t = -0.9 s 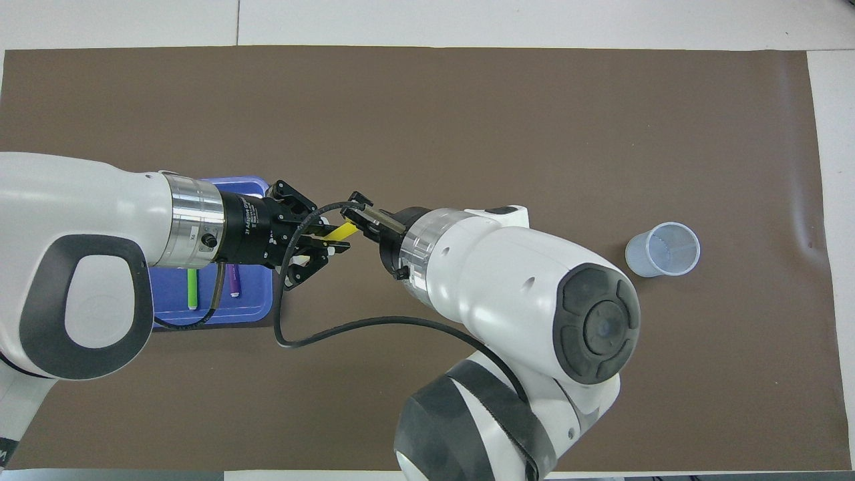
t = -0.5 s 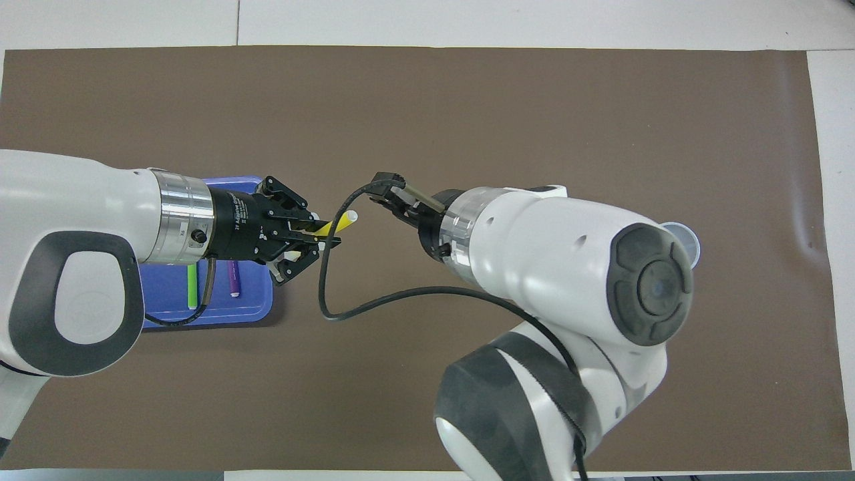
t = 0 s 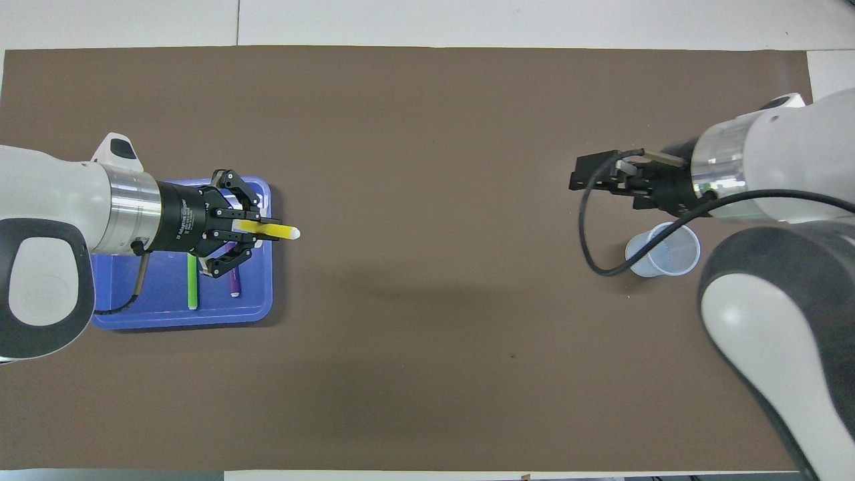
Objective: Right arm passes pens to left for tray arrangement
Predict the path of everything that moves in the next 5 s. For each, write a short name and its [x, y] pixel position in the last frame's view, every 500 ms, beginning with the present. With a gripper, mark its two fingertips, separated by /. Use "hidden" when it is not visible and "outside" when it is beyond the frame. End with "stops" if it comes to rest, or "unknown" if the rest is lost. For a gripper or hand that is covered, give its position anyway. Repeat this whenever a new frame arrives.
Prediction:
yellow pen: [267, 230] [166, 266] [144, 268] [143, 266] [152, 267] stops
robot's left gripper: [275, 221]/[273, 232] [176, 260]/[169, 267] [152, 271]/[144, 273] [152, 268]/[143, 269] [163, 267]/[130, 271] [161, 258]/[114, 264] [157, 229]/[102, 236] [135, 263]/[66, 268] [131, 238]/[60, 242] stops
robot's right gripper: [633, 200]/[575, 182] [796, 193]/[721, 194] [832, 209]/[760, 211] [840, 226]/[766, 229] [824, 224]/[754, 226] [839, 219]/[765, 221] stops

